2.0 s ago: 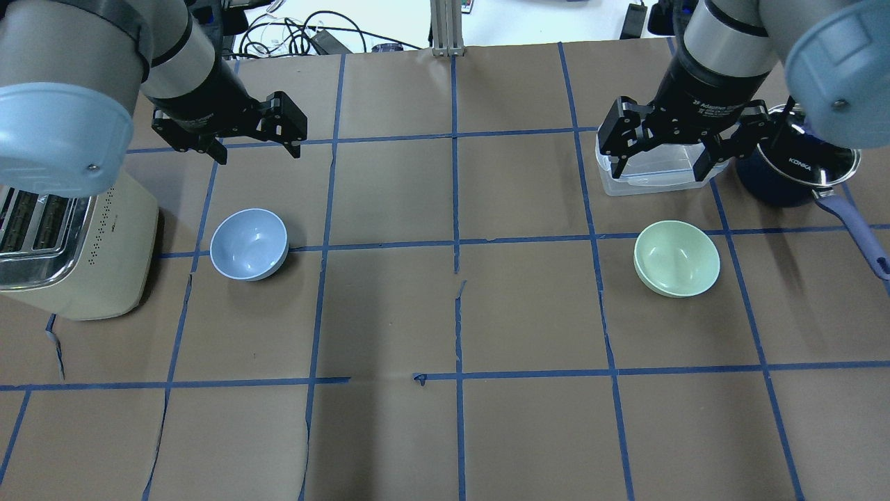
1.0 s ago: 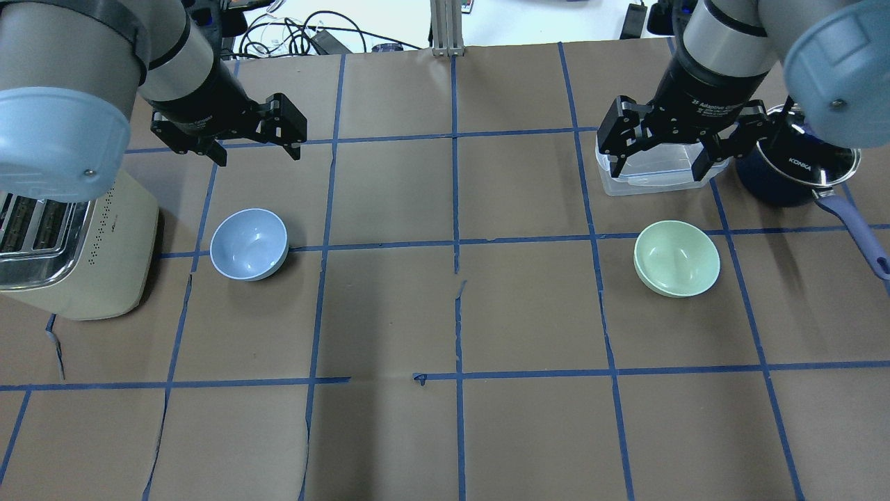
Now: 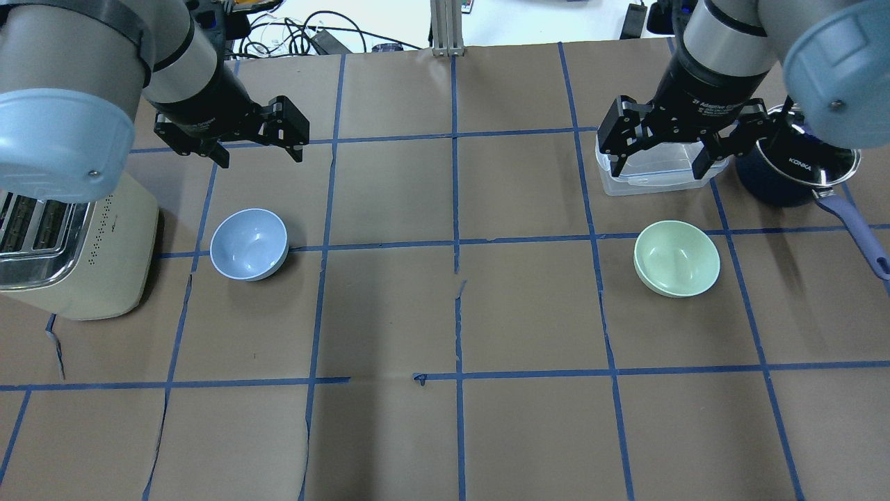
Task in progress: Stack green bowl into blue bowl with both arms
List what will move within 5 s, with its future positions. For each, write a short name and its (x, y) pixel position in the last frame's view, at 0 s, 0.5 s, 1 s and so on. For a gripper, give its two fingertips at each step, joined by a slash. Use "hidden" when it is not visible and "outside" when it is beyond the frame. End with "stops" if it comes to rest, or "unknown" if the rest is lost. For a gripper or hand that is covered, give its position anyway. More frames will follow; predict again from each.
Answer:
robot's left gripper: (227, 163)/(295, 157) (227, 161)/(295, 155) (227, 163)/(295, 156) (228, 164)/(296, 158) (228, 163)/(296, 157) (228, 163)/(296, 156) (226, 162)/(294, 155) (176, 168)/(237, 165) (191, 195)/(243, 192) (192, 227)/(240, 221) (212, 249)/(245, 244)
robot's right gripper: (617, 170)/(692, 172) (616, 164)/(690, 166) (617, 165)/(691, 168) (620, 172)/(695, 175) (621, 173)/(696, 175) (621, 173)/(697, 176) (621, 173)/(697, 175) (621, 172)/(697, 175) (639, 164)/(713, 167) (697, 168)/(764, 175) (709, 217)/(768, 220)

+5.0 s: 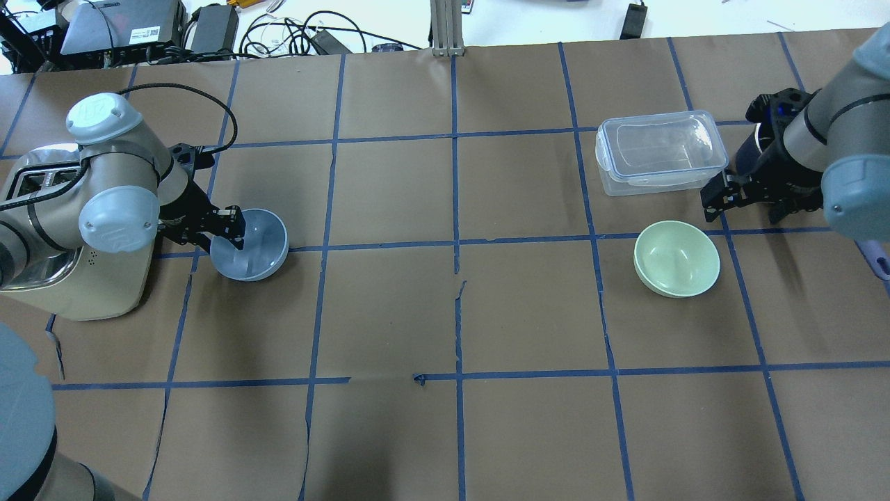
blue bowl: (249, 245) (274, 235) (345, 219) (421, 208) (451, 211) (461, 217) stops
green bowl: (676, 259) (676, 259) (676, 259) (675, 259) (675, 254) (678, 234) (635, 209) (578, 186) (520, 163) (481, 166) (467, 178)
robot's left gripper: (212, 249)/(244, 244) (246, 245)/(248, 245) (302, 233)/(305, 232) (393, 222)/(396, 221) (421, 221)/(423, 220) (429, 229)/(436, 227) (393, 188)/(431, 176) (262, 160)/(324, 158) (182, 164)/(252, 164) stops
robot's right gripper: (710, 213)/(770, 216) (695, 249)/(749, 253) (693, 259)/(744, 265) (698, 263)/(716, 266) (707, 263)/(709, 263) (710, 241)/(712, 242) (704, 207)/(707, 207) (654, 178)/(657, 179) (565, 174)/(568, 175) (512, 179)/(515, 180) (506, 192)/(508, 193)

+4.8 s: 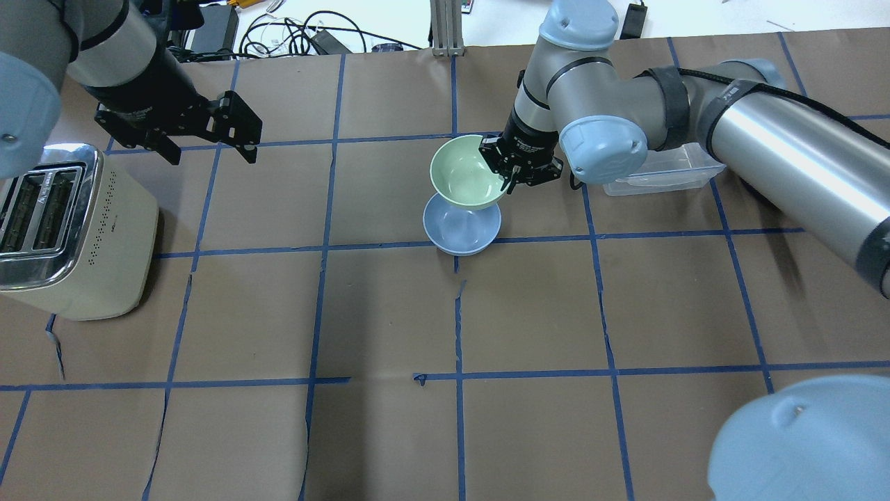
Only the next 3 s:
green bowl: (470, 173) (463, 187) (462, 198) (462, 210) stops
robot's right gripper: (508, 186)/(510, 187) (499, 199)/(501, 200) (492, 205)/(498, 206) (486, 178)/(529, 192) (559, 135)/(614, 152) (625, 142)/(694, 152) (628, 153)/(703, 163)

